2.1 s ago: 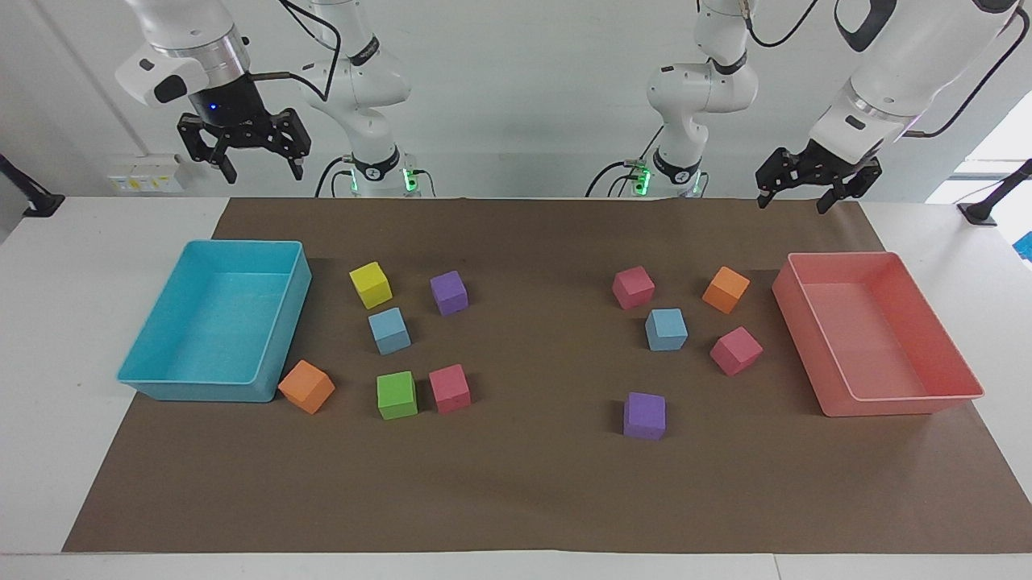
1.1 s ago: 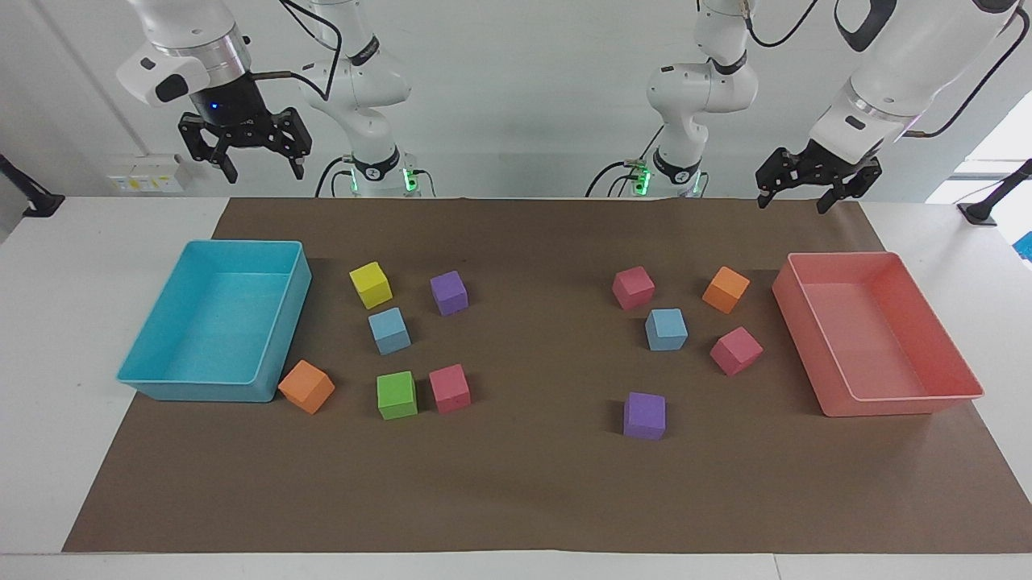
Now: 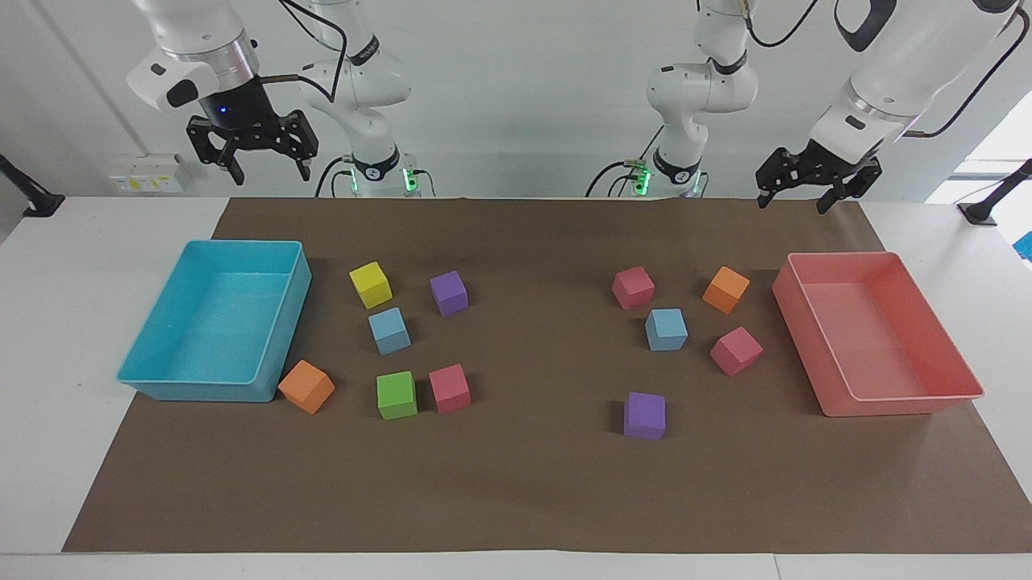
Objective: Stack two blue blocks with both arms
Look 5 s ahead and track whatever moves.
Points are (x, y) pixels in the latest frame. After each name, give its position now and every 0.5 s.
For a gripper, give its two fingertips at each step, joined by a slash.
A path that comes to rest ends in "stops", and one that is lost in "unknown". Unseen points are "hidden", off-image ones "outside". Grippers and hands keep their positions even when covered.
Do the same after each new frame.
blue block: (389, 330) (389, 330) (389, 330) (389, 330) (389, 330) (389, 330) (389, 330) (390, 332) (392, 333) (398, 325) (409, 310)
robot's right gripper: (243, 181)/(304, 177) (262, 208)/(320, 201) (296, 250)/(350, 235) (321, 288)/(370, 268) (347, 313)/(391, 293) (361, 334)/(402, 313) (369, 340)/(408, 318) (371, 343)/(408, 322) (378, 343)/(403, 329) (372, 331)/(401, 319) (393, 315)/(423, 306)

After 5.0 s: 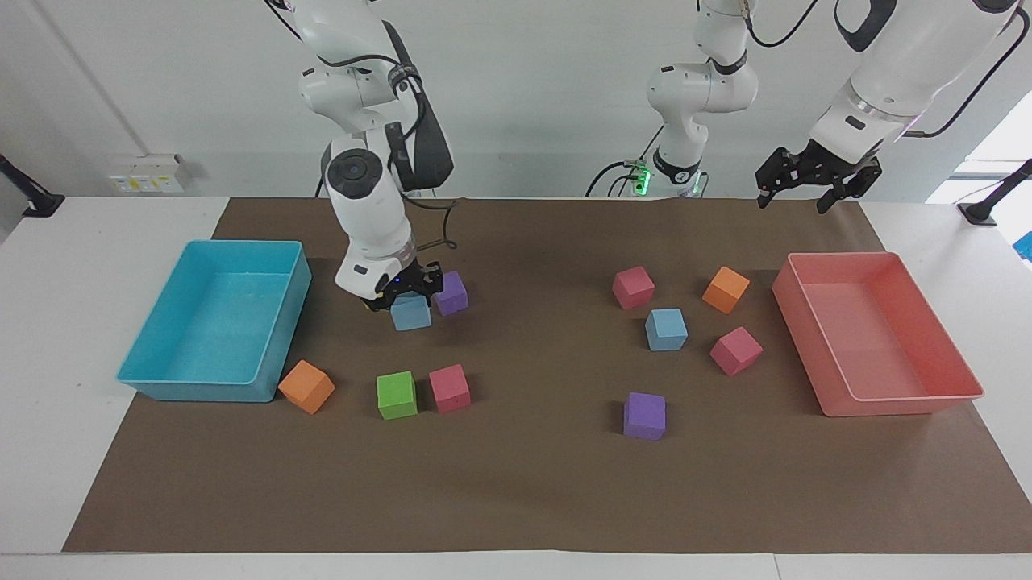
blue block: (410, 309) (467, 311) (516, 325) (542, 335) (549, 338) stops
robot's left gripper: (767, 204)/(822, 208) (767, 204)/(822, 208) (767, 204)/(822, 208) (767, 204)/(822, 208) (767, 204)/(822, 208) (767, 204)/(823, 208) (767, 204)/(823, 208) (767, 204)/(823, 208) (766, 204)/(821, 208) (756, 213)/(811, 218) (726, 246)/(779, 252)
robot's right gripper: (396, 314)/(426, 306) (453, 315)/(482, 307) (500, 330)/(529, 324) (526, 340)/(554, 335) (534, 345)/(562, 339) (536, 346)/(563, 340) (534, 349)/(564, 342) (532, 347)/(574, 335) (524, 340)/(570, 329) (502, 331)/(549, 320) (496, 337)/(518, 328)

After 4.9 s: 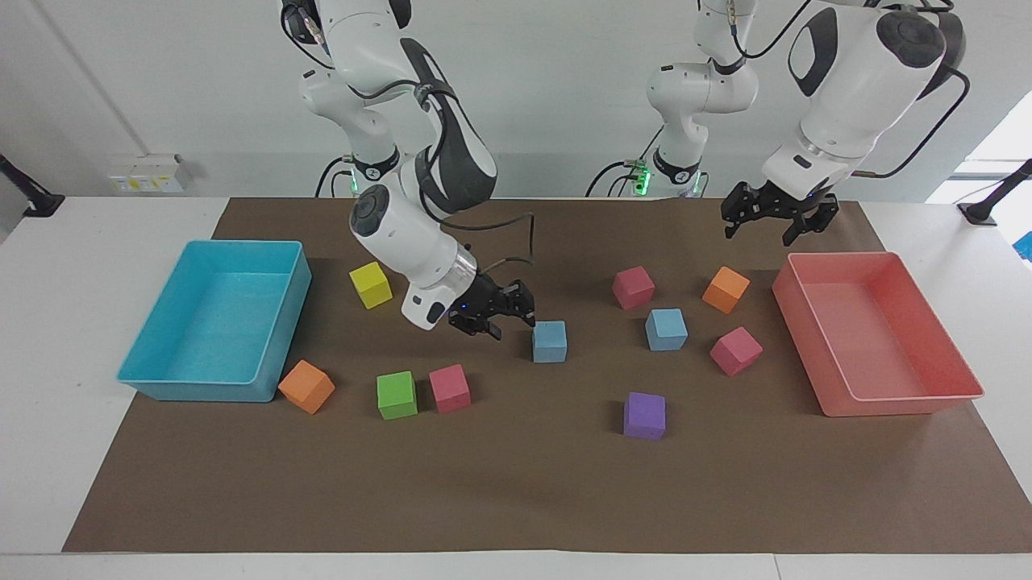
blue block: (666, 329) (666, 329) (666, 329) (666, 329) (666, 329) (666, 329) (666, 329) (667, 329) (667, 330) (660, 329) (615, 327)
robot's left gripper: (734, 235)/(788, 241) (709, 262)/(758, 268) (672, 285)/(719, 289) (649, 314)/(692, 315) (644, 324)/(686, 324) (645, 327)/(686, 328) (647, 329)/(687, 330) (652, 335)/(682, 335) (655, 337)/(681, 337) (648, 333)/(675, 333) (601, 331)/(629, 329)
robot's right gripper: (499, 337)/(532, 324) (502, 331)/(502, 331) (509, 335)/(509, 335) (516, 339)/(516, 339) (519, 339)/(519, 339) (517, 341)/(517, 341) (519, 341)/(519, 341) (525, 342)/(525, 342) (524, 341)/(524, 341) (518, 343)/(519, 342) (514, 344)/(515, 344)

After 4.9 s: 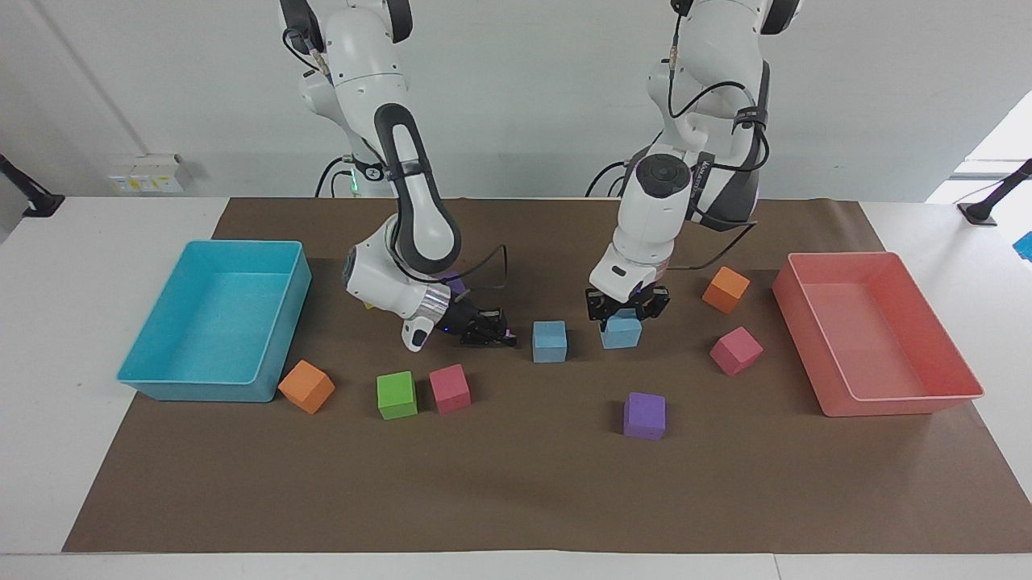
blue block: (621, 327) (576, 324) (552, 324) stops
robot's left gripper: (605, 331)/(634, 329) (560, 327)/(589, 326) (539, 328)/(566, 327) (539, 329)/(566, 327) (538, 329)/(566, 327) (536, 330)/(563, 329) (529, 329)/(571, 327) (527, 328)/(572, 326) (538, 307)/(585, 305) (611, 269)/(659, 271) (669, 236)/(718, 243)
robot's right gripper: (514, 344)/(515, 344) (514, 344)/(515, 344) (514, 343)/(514, 343) (514, 343)/(514, 343) (514, 343)/(514, 343) (514, 343)/(514, 343) (514, 343)/(514, 343) (514, 343)/(514, 343) (503, 348)/(503, 348) (450, 360)/(457, 357) (368, 358)/(409, 340)

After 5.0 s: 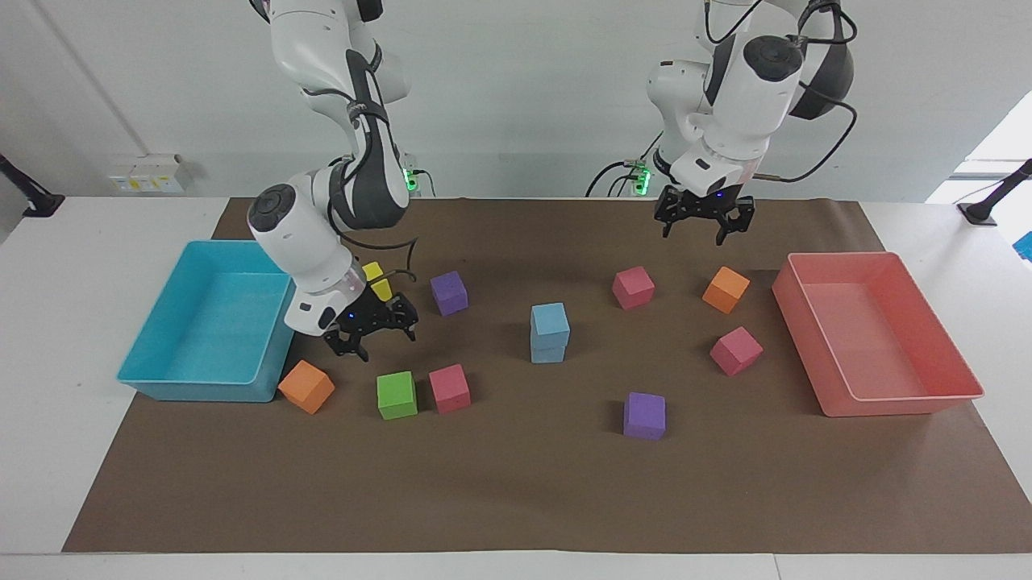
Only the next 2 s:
robot's left gripper: (671, 235)/(721, 242) (741, 214)/(798, 222) (762, 215)/(821, 223) (769, 214)/(827, 220) (771, 212)/(829, 218)
robot's right gripper: (365, 357)/(407, 339) (302, 336)/(353, 321) (281, 299)/(332, 297) (228, 262)/(282, 261) (206, 235)/(263, 236)

